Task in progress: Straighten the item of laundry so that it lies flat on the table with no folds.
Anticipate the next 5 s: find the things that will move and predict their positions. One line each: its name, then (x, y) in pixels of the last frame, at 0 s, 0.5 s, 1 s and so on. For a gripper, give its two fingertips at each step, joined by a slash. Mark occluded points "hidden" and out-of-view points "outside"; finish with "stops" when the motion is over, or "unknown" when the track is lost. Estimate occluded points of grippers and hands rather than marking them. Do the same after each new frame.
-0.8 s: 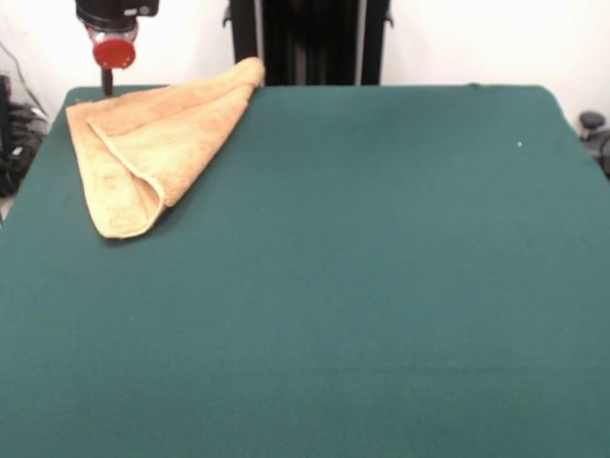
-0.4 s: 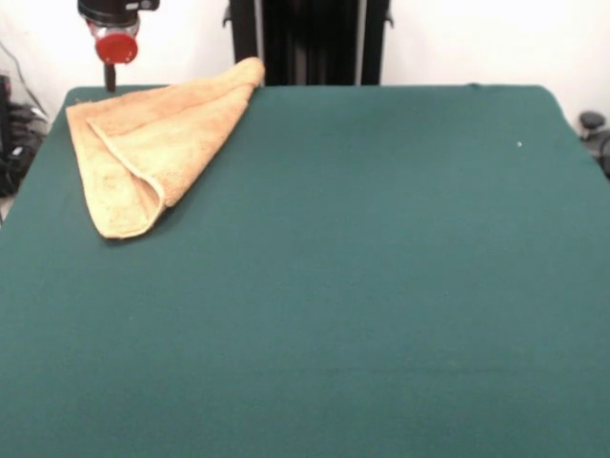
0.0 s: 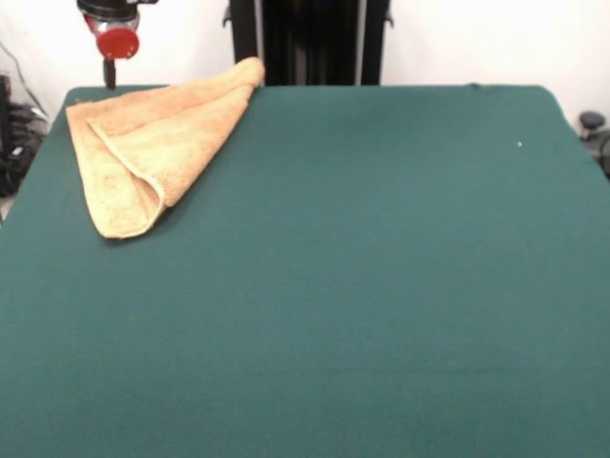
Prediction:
gripper: (111, 85)/(111, 85) (106, 81)/(106, 81) (108, 91)/(105, 85) (113, 100)/(106, 86) (118, 102)/(109, 88) (125, 107)/(112, 93) (129, 110)/(116, 97) (132, 117)/(118, 105) (131, 117)/(115, 105) (127, 114)/(111, 102) (112, 107)/(96, 95)

